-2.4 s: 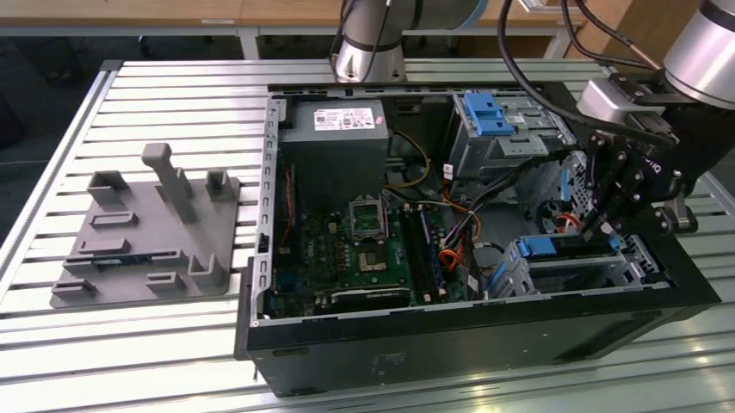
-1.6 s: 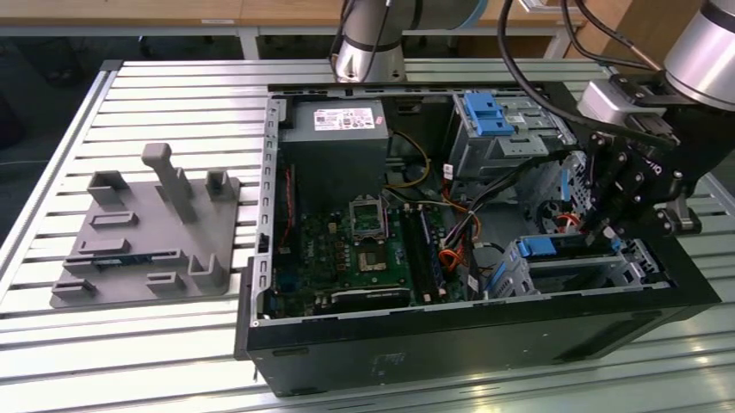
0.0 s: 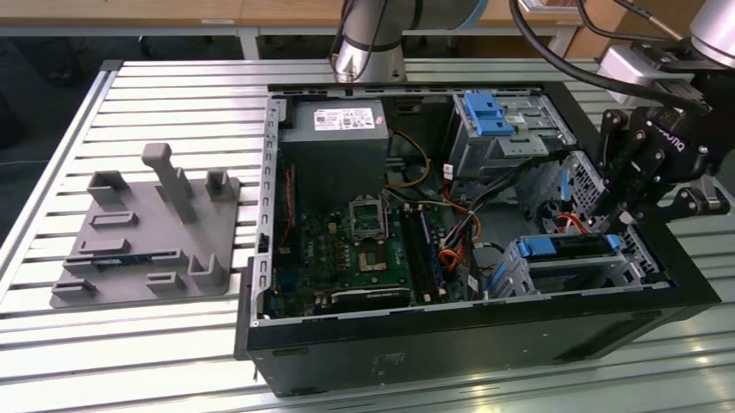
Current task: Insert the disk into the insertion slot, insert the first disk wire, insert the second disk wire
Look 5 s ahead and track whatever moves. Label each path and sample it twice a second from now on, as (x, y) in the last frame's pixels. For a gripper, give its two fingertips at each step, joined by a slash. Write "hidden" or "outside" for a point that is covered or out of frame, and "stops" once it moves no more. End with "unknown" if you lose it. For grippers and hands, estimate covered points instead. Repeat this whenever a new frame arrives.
gripper: (599, 217)/(610, 232) (600, 217)/(610, 232) (600, 216)/(611, 232) (600, 215)/(610, 230) (593, 205)/(604, 219) (585, 193)/(595, 206) (584, 194)/(595, 205) (583, 192)/(594, 202) (579, 187)/(591, 196) (572, 189)/(583, 198) (560, 190)/(571, 198)

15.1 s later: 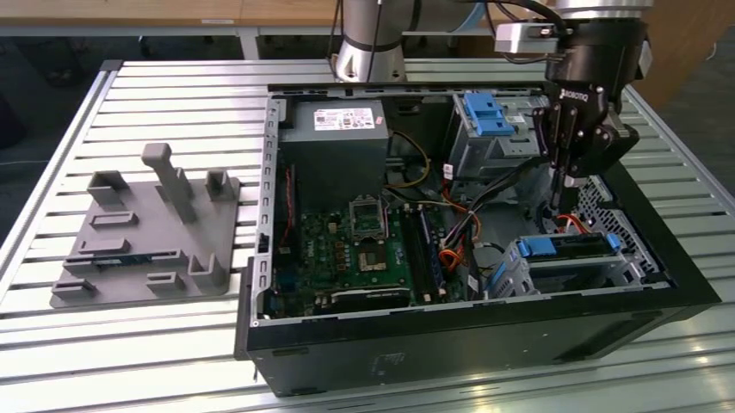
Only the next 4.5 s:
blue disk data cable: (559, 192) (561, 192) (562, 193) (560, 195) (560, 197) (561, 200) (562, 202) (563, 205) stops
gripper: (559, 206)/(562, 208) (563, 206)/(565, 208) (561, 206)/(564, 208) (559, 206)/(562, 209) (559, 208)/(562, 211) (560, 210)/(562, 213) (561, 214)/(564, 216) (562, 217)/(565, 219) stops

